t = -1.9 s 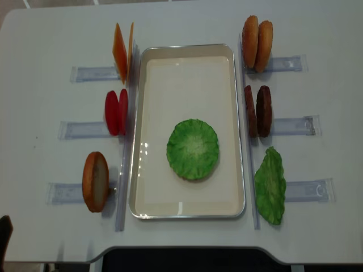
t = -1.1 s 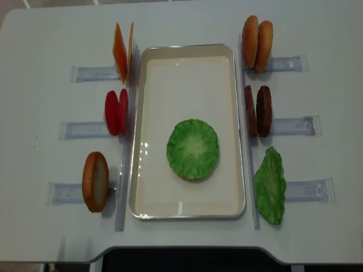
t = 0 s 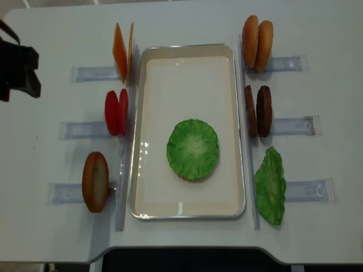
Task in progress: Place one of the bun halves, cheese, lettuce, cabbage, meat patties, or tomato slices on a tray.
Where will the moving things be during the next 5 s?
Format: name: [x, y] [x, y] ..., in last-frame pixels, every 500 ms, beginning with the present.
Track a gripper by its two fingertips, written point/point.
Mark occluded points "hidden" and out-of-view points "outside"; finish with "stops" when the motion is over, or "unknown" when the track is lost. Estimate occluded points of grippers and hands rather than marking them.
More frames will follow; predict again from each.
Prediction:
red tomato slice: [123, 112] [123, 112] [123, 112] [123, 112] [123, 112] [123, 112] [123, 112] [122, 111] [121, 107] [119, 104] [136, 105]
black robot gripper: [7, 101]/[39, 97] [33, 89]/[63, 86] [73, 97]/[102, 96] [99, 103]/[126, 102] [109, 104]/[135, 104] [113, 106]/[138, 106] [113, 108]/[137, 110] [112, 109]/[132, 111] [114, 106]/[127, 108] [116, 104]/[122, 104] [133, 104]/[137, 103]

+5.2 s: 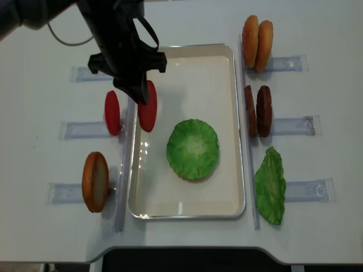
red tomato slice: [147, 106] [179, 113] [188, 133] [194, 134] [198, 142] [196, 145] [194, 149] stops
black robot gripper: [143, 104]/[147, 103] [172, 114]/[175, 112] [181, 136]/[184, 133] [188, 138]/[191, 135] [189, 145]/[194, 141] [180, 149]/[194, 142] [172, 153]/[194, 144] [135, 143]/[161, 136] [90, 129]/[118, 125] [45, 114]/[76, 114] [14, 115]/[39, 114]

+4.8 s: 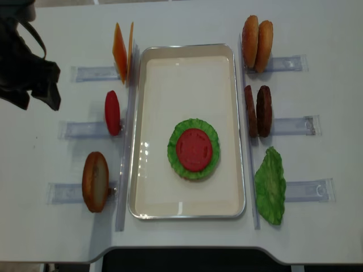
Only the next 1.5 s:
black robot gripper: [26, 110]/[57, 110] [1, 121]/[20, 118] [0, 205]/[10, 197] [0, 221]/[17, 211]

